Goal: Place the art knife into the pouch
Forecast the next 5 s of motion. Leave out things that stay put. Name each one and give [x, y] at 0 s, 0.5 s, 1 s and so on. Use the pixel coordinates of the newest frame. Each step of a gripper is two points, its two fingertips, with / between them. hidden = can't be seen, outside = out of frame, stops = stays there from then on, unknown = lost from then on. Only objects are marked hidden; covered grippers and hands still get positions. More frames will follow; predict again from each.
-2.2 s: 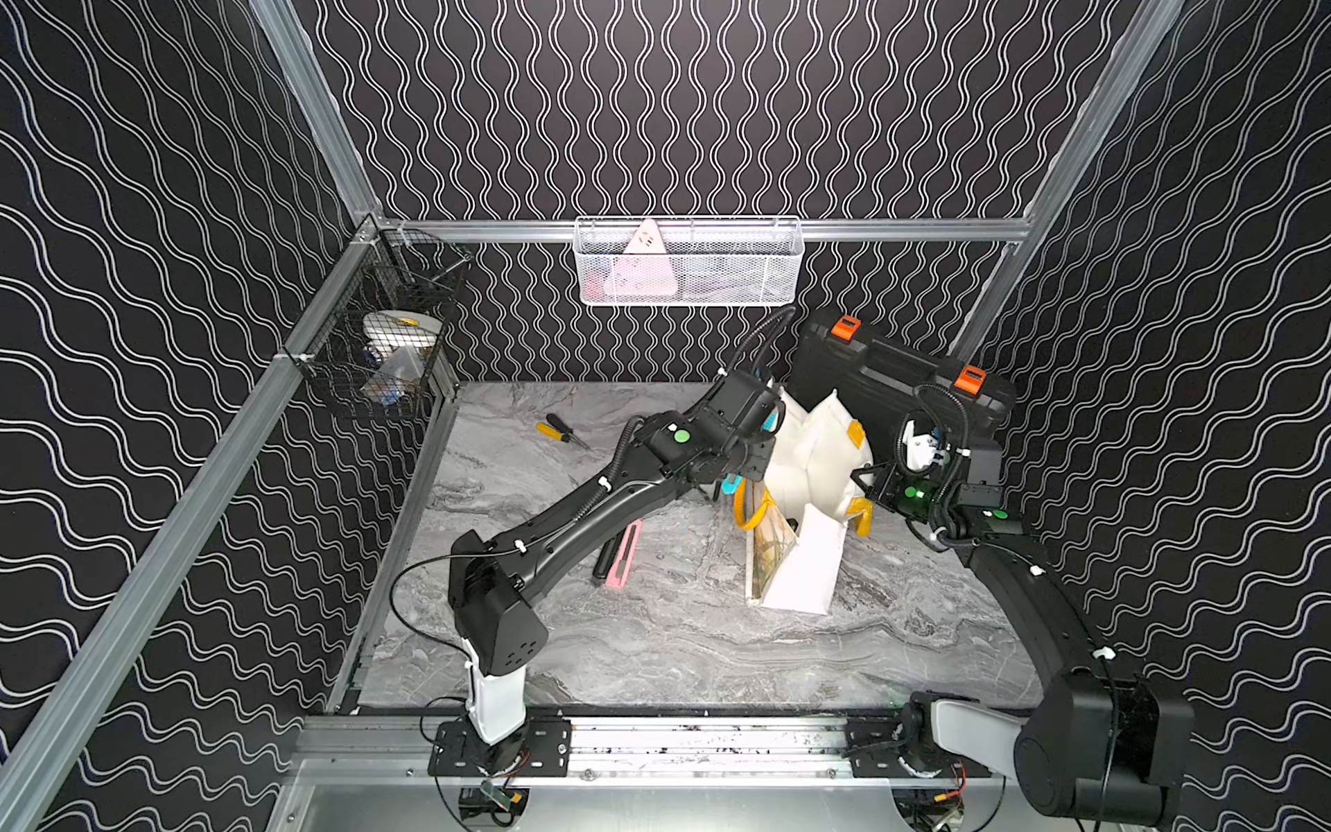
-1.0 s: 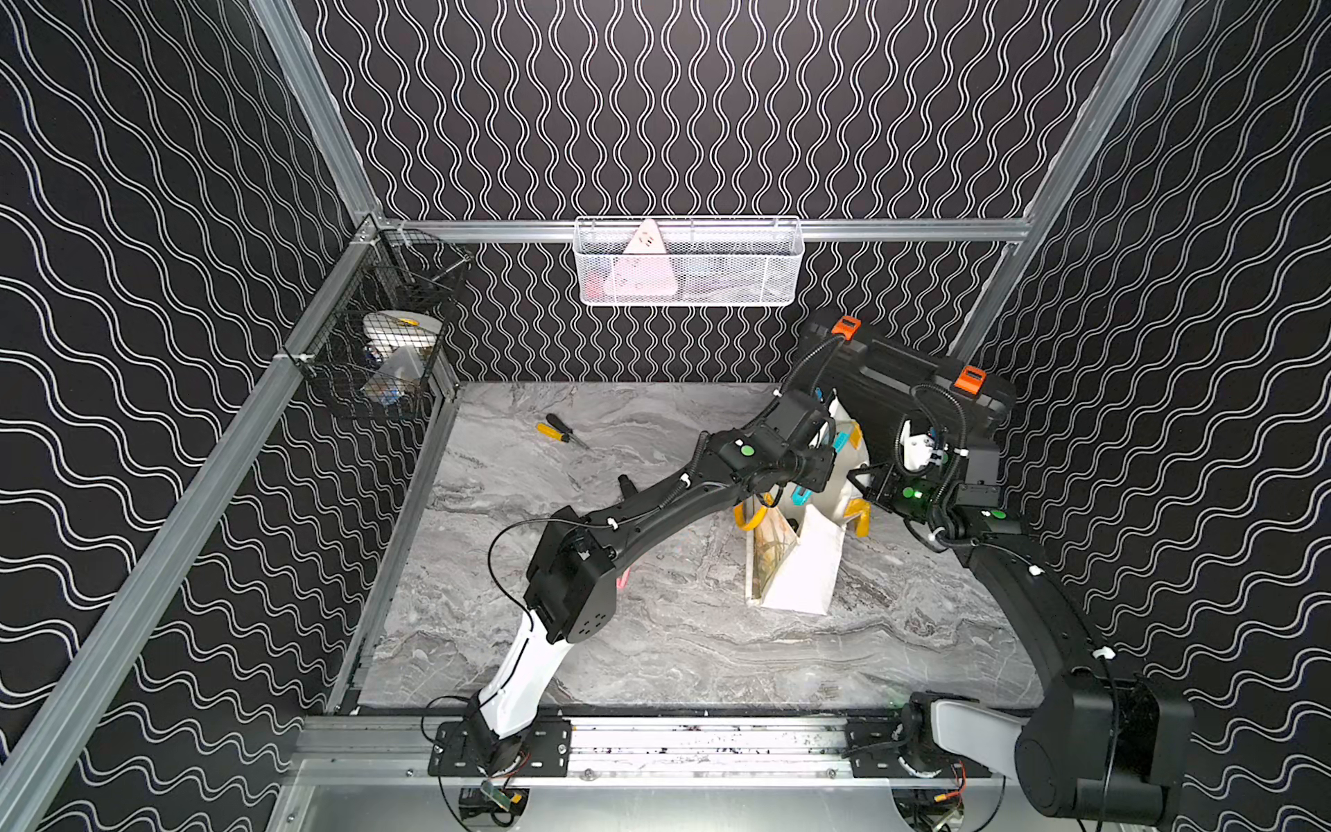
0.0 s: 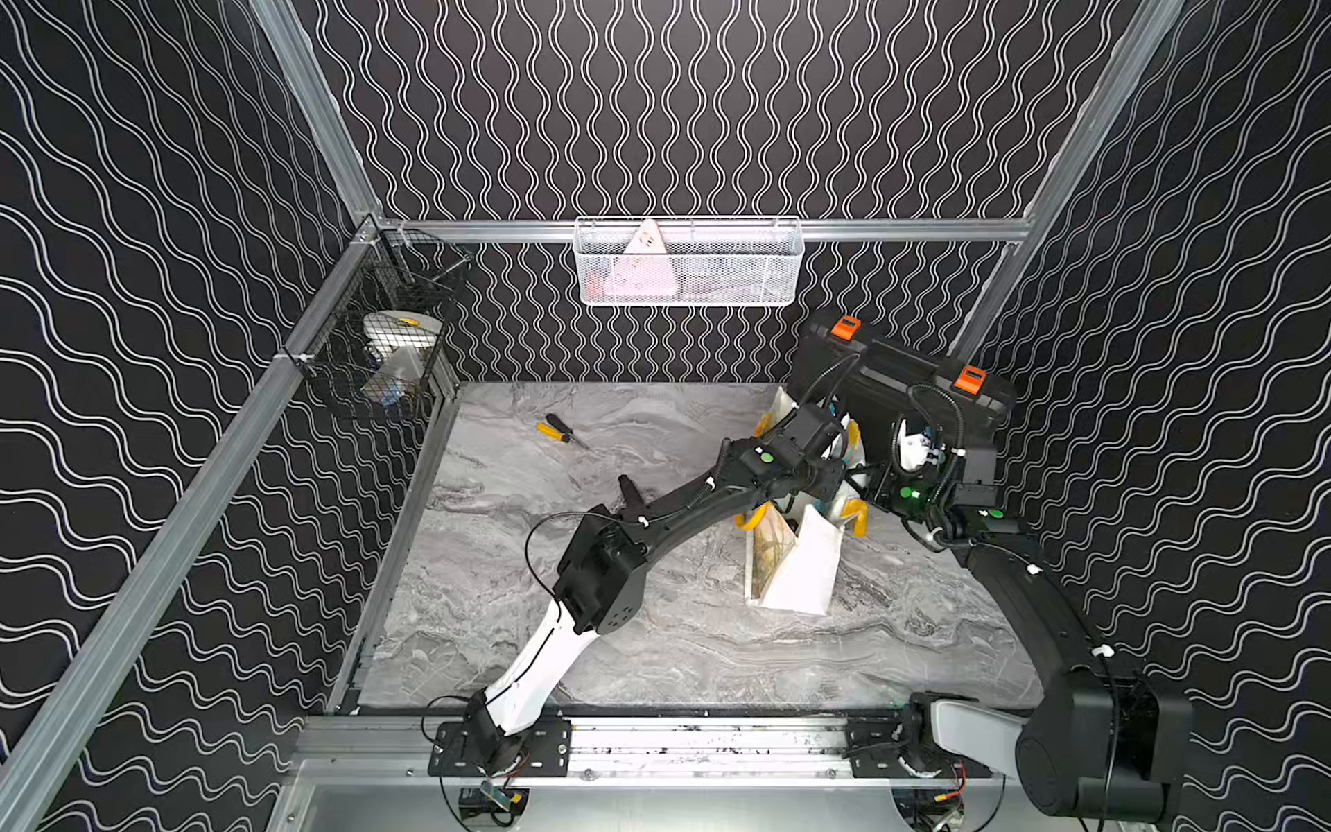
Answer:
robot's left gripper: [824, 465]/[841, 472] [806, 485]/[822, 493] [780, 499]/[796, 508] [735, 493]/[753, 504] [707, 486]/[724, 500] [696, 478]/[711, 494] [716, 469]/[742, 491] [701, 429]/[734, 447] [611, 466]/[648, 475] [616, 488]/[648, 491] [614, 502]/[645, 503]
robot's right gripper: [840, 476]/[840, 476] [839, 476]/[839, 476] [839, 476]/[840, 477] [858, 474]/[859, 474] [865, 473]/[865, 474] [869, 474]/[870, 475] [867, 474]/[867, 474] [859, 473]/[860, 474] stops

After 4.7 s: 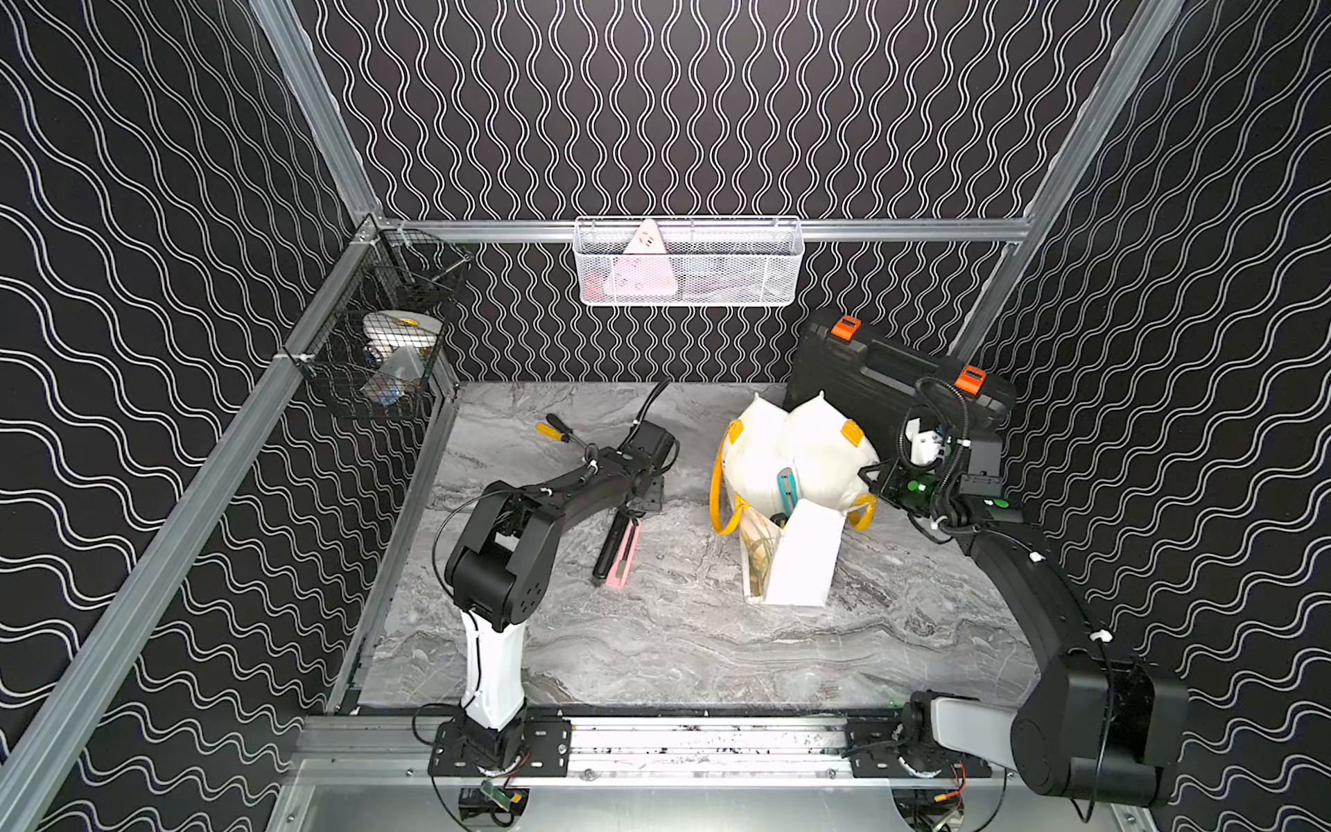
robot's left gripper: [617, 493]/[649, 495] [618, 500]/[646, 501] [629, 496]/[643, 497] [623, 493]/[639, 494] [649, 459]/[666, 462] [703, 433]/[722, 438] [767, 433]/[786, 441] [798, 445]/[816, 453] [783, 455]/[799, 462] [783, 466]/[798, 473] [788, 484]/[802, 491]

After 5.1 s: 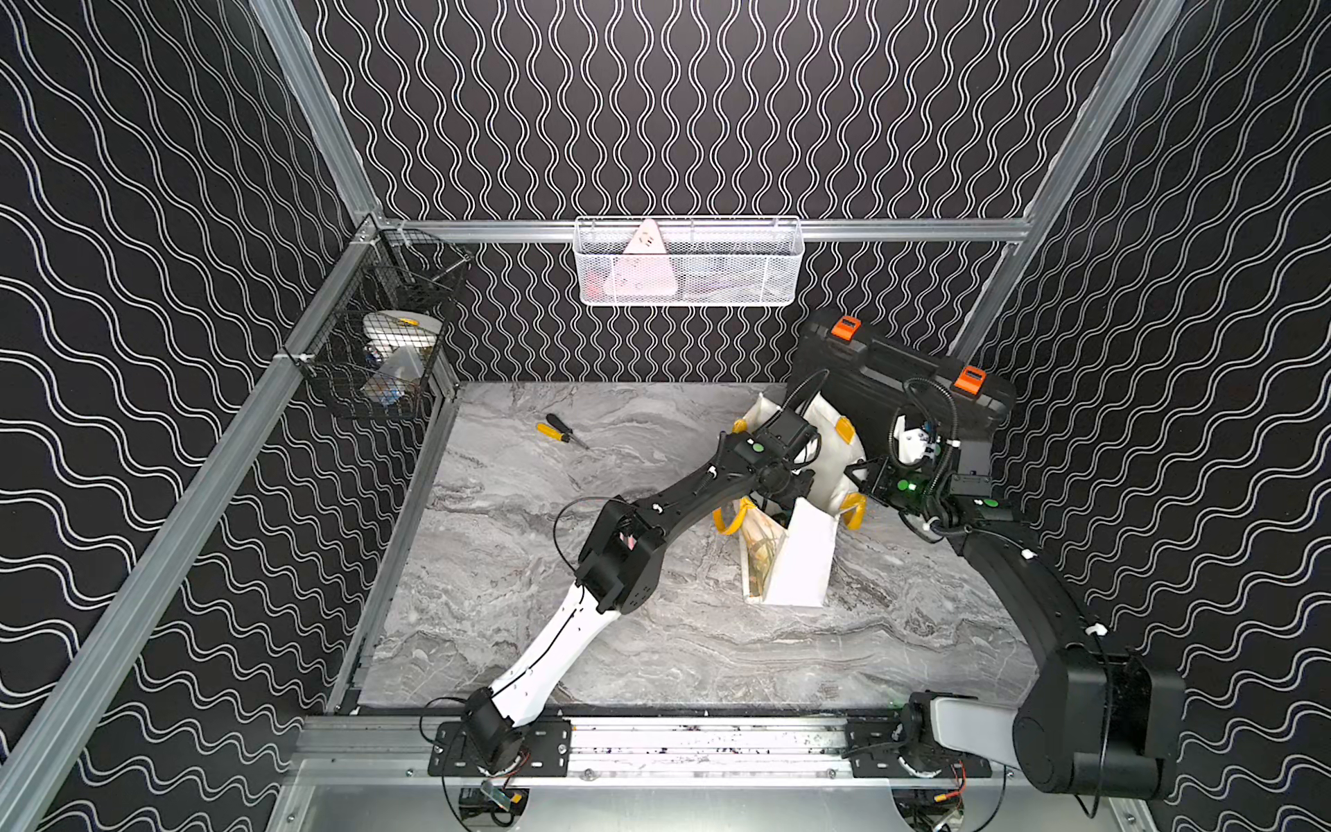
white pouch with yellow handles: [792, 497] [792, 499] [782, 501] [749, 497] stops
robot's left gripper: [789, 488]/[803, 495] [792, 506]/[806, 513] [761, 510]/[774, 518] [698, 495]/[711, 503] [689, 489]/[702, 497] [698, 492]/[711, 500] [710, 479]/[732, 492] [715, 450]/[748, 466] [710, 403]/[748, 420] [602, 425]/[647, 431] [575, 503]/[615, 504]
robot's right gripper: [841, 472]/[841, 472] [839, 472]/[839, 472] [838, 473]/[838, 473] [817, 474]/[818, 474] [819, 466]/[820, 466] [813, 470]/[814, 470] stops

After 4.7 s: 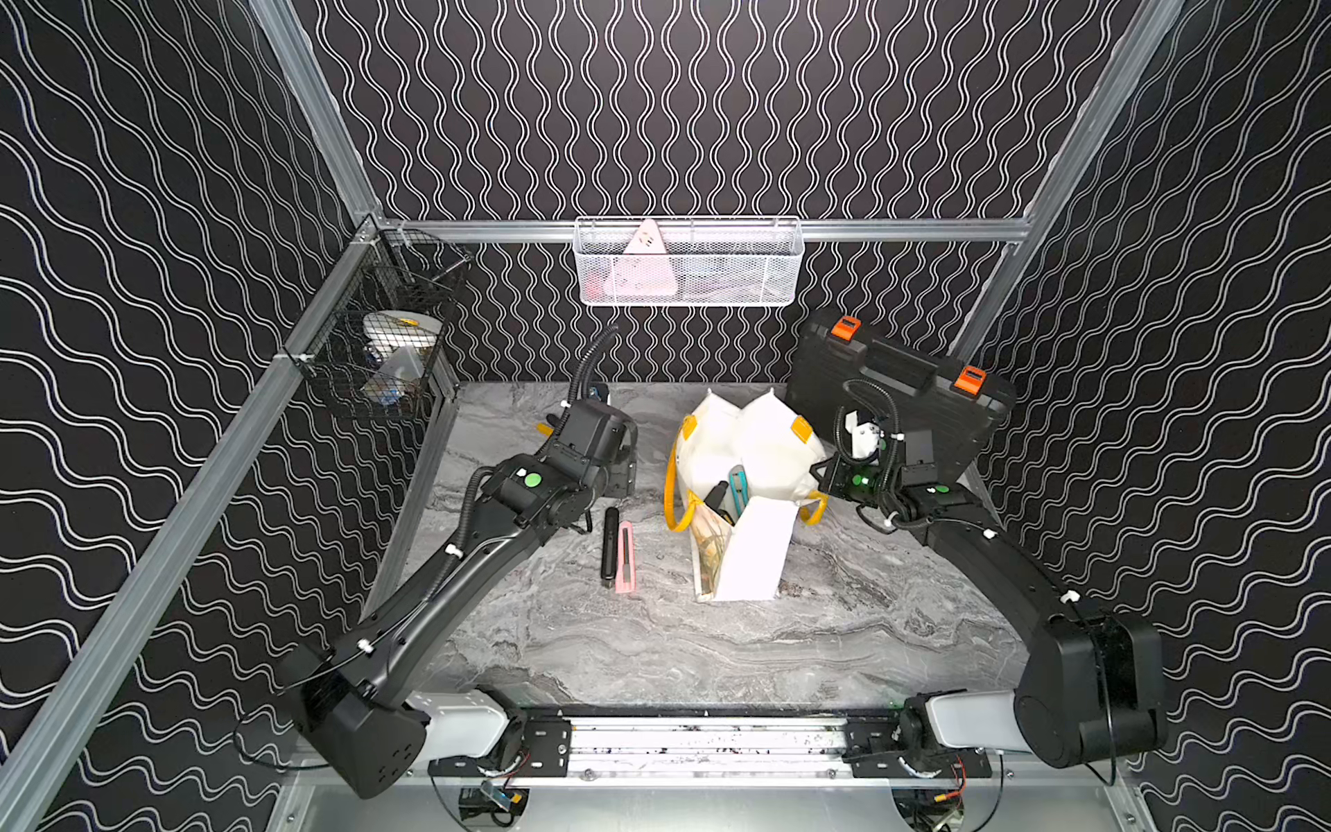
pink art knife: [626, 557] [627, 558] [627, 559] [628, 560] [628, 558] [627, 557] [631, 559] [637, 561] [627, 559] [627, 530] [642, 479]
robot's left gripper: [581, 454]/[625, 457] [584, 516]/[621, 516] [611, 549]/[646, 549] [621, 560]/[654, 561] [620, 560]/[653, 561] [623, 550]/[651, 551] [633, 547]/[651, 549] [636, 546]/[650, 547] [620, 544]/[635, 546] [621, 513]/[637, 514] [638, 452]/[654, 453]

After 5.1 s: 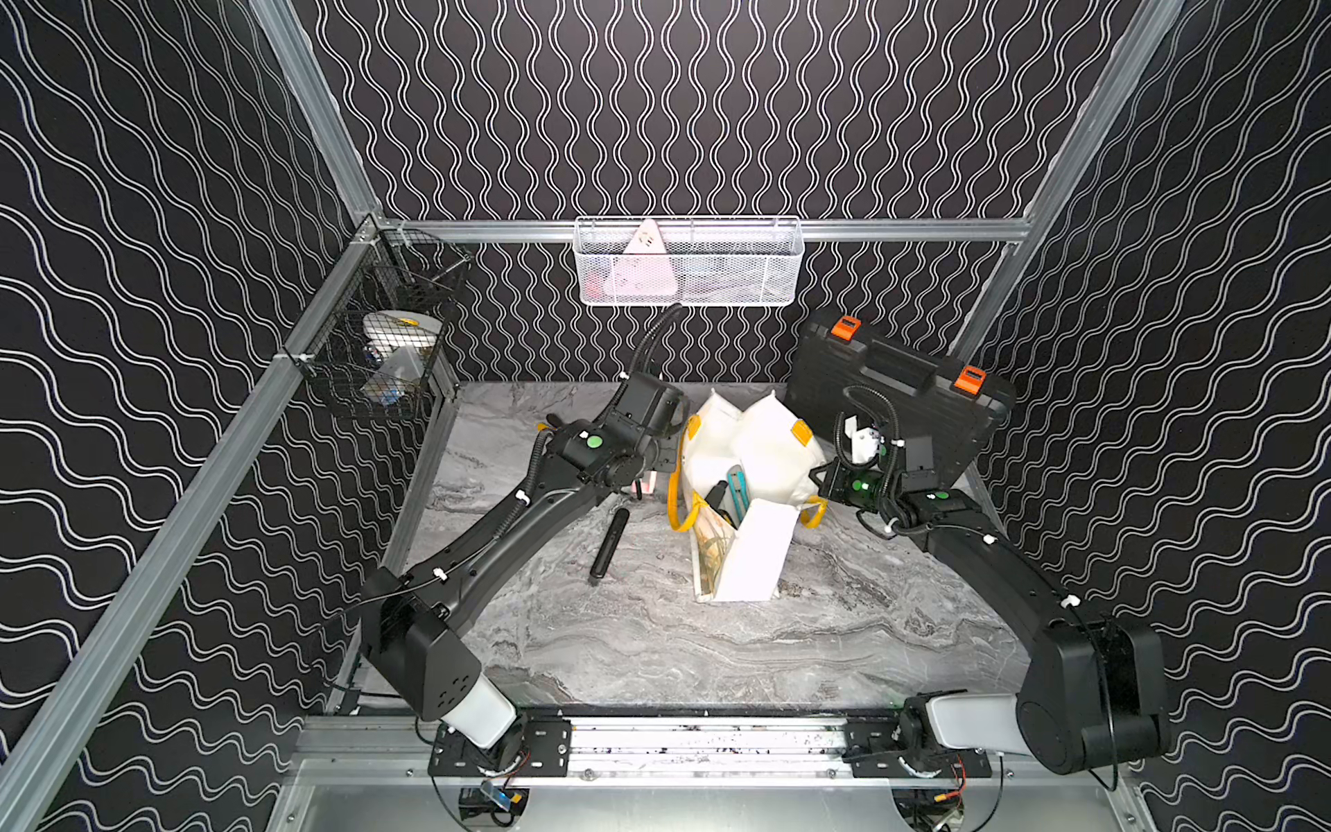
pink art knife: [647, 464] [705, 449] [735, 452] [745, 465] [750, 477] [743, 484] [738, 491] hidden hidden hidden hidden
robot's left gripper: [646, 434]/[663, 435] [711, 415]/[727, 419] [745, 430]/[760, 435] [759, 446]/[773, 453] [766, 460]/[778, 468] [748, 467]/[760, 475] [745, 483]/[756, 491] [733, 498]/[744, 506] [709, 502]/[720, 511] [693, 492]/[709, 505] [690, 487]/[709, 503]

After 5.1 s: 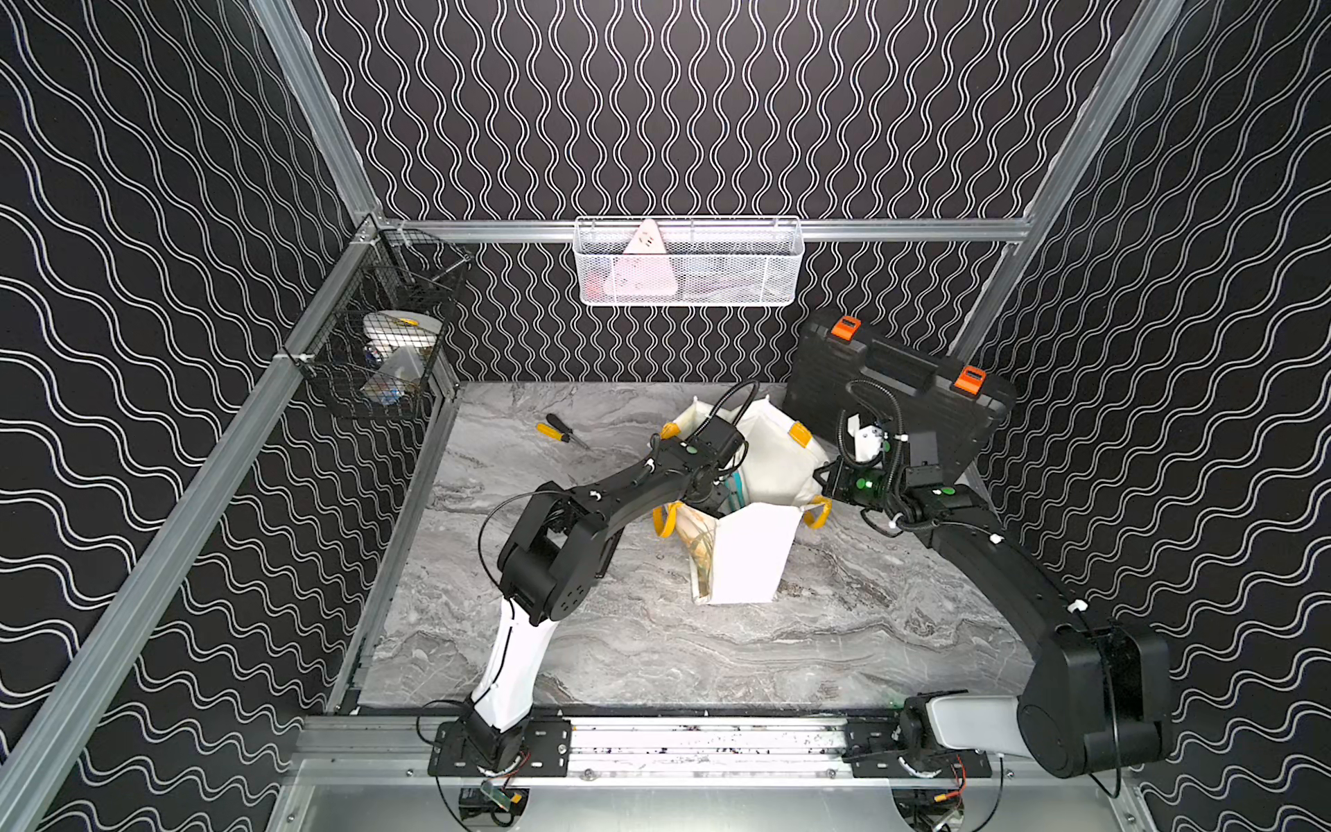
robot's left gripper: [689, 486]/[709, 501] [686, 470]/[715, 491] [706, 438]/[741, 458] [698, 420]/[736, 440] [594, 425]/[644, 434] [560, 481]/[605, 480] [573, 528]/[611, 529] [587, 543]/[622, 545] [599, 542]/[625, 543] [608, 538]/[622, 539] [609, 538]/[623, 539]

